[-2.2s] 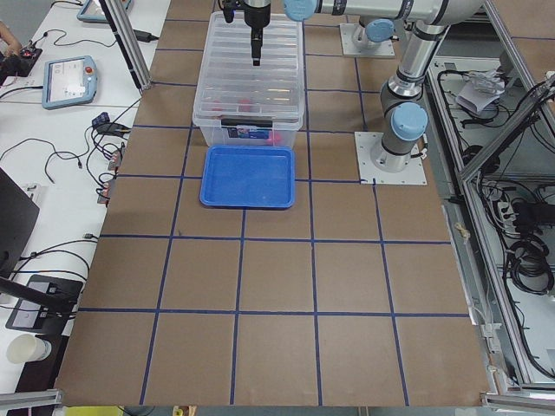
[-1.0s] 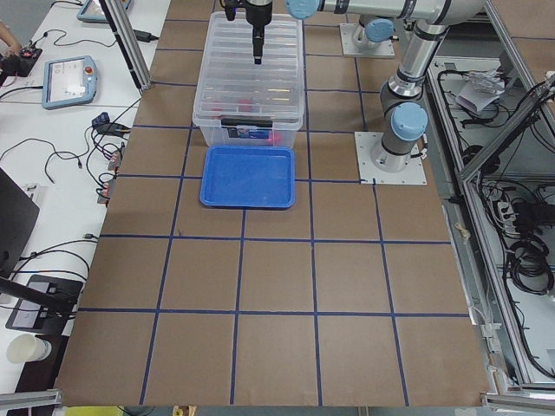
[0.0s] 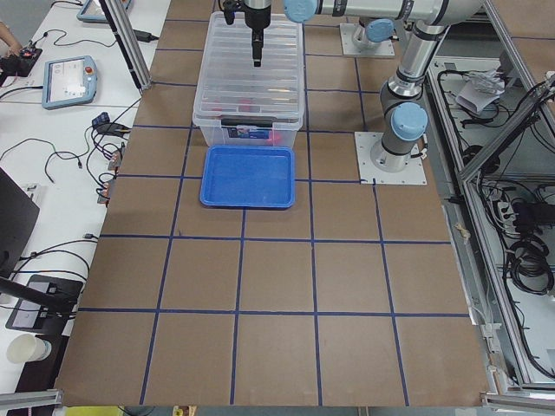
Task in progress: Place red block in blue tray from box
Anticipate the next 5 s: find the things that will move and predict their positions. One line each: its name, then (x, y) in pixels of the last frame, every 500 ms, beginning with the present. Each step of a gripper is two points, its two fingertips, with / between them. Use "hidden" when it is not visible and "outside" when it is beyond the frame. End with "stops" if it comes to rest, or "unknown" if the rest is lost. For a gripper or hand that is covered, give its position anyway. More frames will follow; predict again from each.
clear plastic lid: (251, 67) (251, 66) (251, 65) (251, 60) (252, 49) (253, 41) (254, 33) stops
black robot gripper: (258, 67)/(258, 62) (257, 67)/(257, 62) (257, 67)/(257, 62) (256, 66)/(256, 62) (255, 66)/(255, 62) (249, 72)/(250, 67) (244, 79)/(245, 75) (245, 92)/(246, 87) (246, 103)/(247, 97) (248, 114)/(249, 108) (248, 123)/(249, 116)

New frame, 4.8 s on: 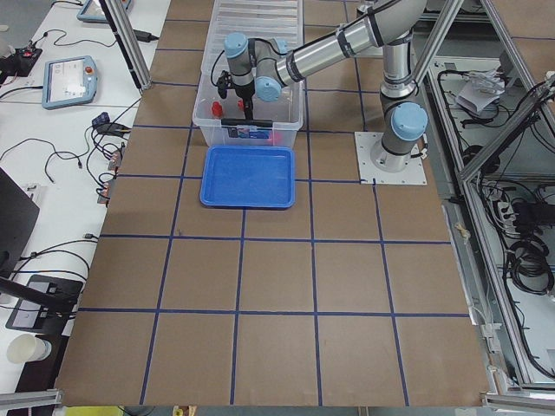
red block: hidden hidden hidden (239, 115) (239, 93) (239, 115) (238, 146) (238, 168) (238, 173) stops
black robot gripper: (249, 121)/(250, 115) (247, 125)/(247, 119) (241, 122)/(242, 117) (236, 118)/(237, 114) (236, 98)/(237, 92) (235, 121)/(236, 115) (234, 152)/(236, 146) (233, 174)/(235, 168) (231, 180)/(234, 172) (233, 161)/(236, 153) (236, 140)/(238, 133)

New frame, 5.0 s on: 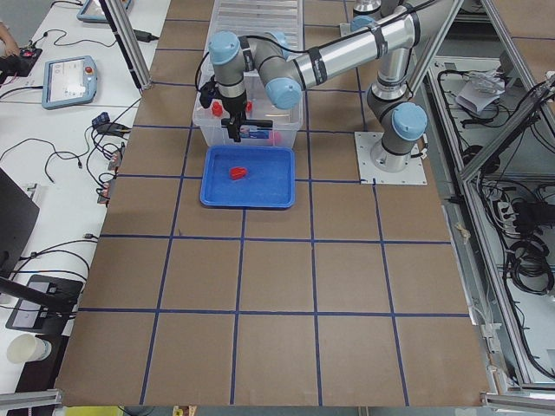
clear plastic lid: (254, 30) (254, 35) (253, 39) (252, 48) (251, 58) (251, 66) stops
black robot gripper: (236, 141)/(238, 134) (246, 114)/(247, 108) (257, 87)/(257, 82) (261, 77)/(261, 72) (262, 72)/(262, 67) (263, 68)/(263, 62) (260, 65)/(260, 60) (257, 62)/(257, 57) stops

